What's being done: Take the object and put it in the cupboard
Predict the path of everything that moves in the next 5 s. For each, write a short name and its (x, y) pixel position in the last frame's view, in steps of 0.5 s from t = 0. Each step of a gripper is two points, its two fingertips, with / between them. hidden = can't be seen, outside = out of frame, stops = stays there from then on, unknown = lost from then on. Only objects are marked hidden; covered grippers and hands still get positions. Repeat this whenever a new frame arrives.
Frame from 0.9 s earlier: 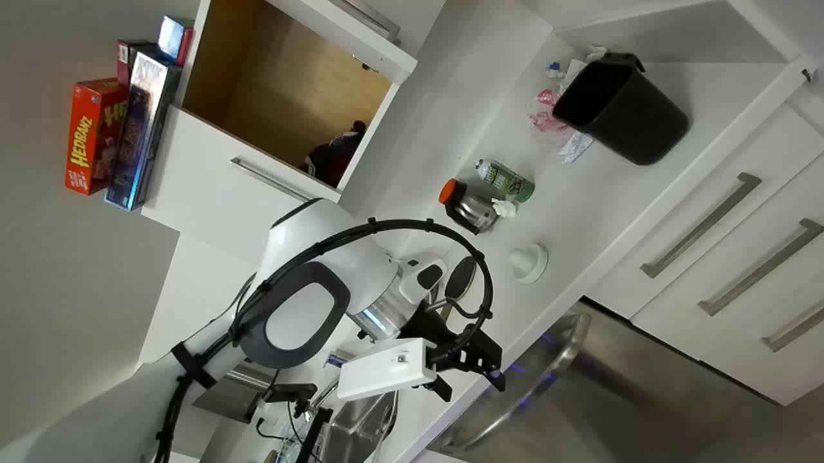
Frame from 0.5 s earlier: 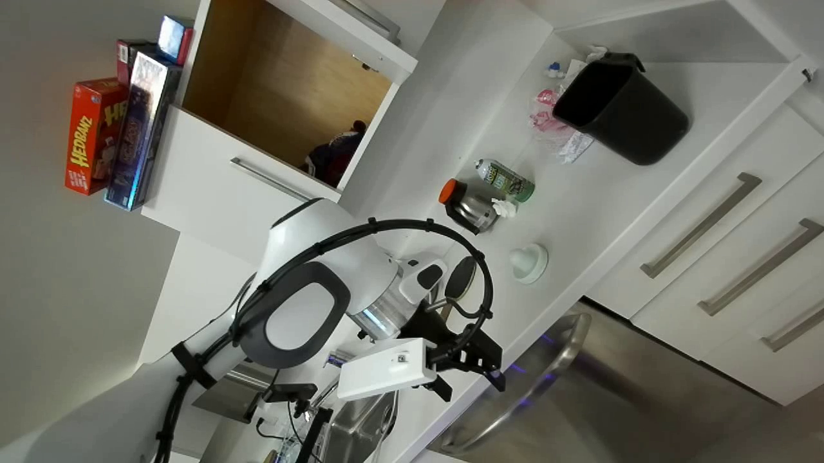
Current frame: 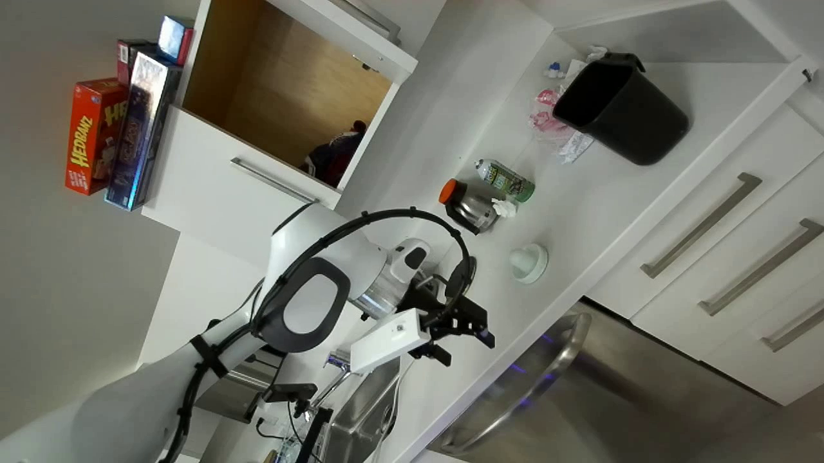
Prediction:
pale green plastic object with round base: (529, 264) (529, 264) (529, 264) (530, 263) (530, 261) (513, 260) (460, 248) (426, 250) (400, 232) (376, 209) (356, 184)
black robot gripper: (492, 345)/(449, 363) (488, 282)/(460, 299) (510, 255)/(485, 273) (527, 241)/(506, 256) (528, 246)/(513, 255) (513, 246)/(500, 254) (458, 234)/(447, 242) (425, 236)/(415, 245) (399, 218)/(389, 228) (374, 195)/(366, 205) (353, 171)/(346, 183)

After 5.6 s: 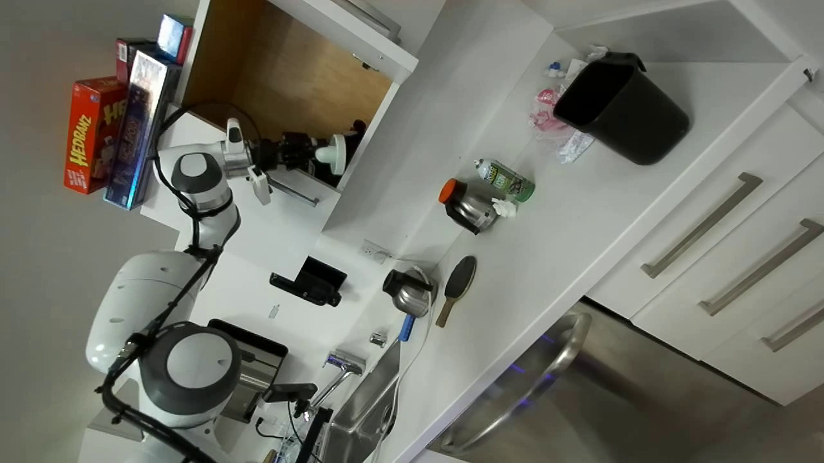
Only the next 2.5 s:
black robot gripper: (327, 143)/(322, 156) (320, 134)/(315, 147) (313, 125)/(309, 138) (307, 116)/(306, 135) (301, 107)/(306, 134) (295, 98)/(306, 134)

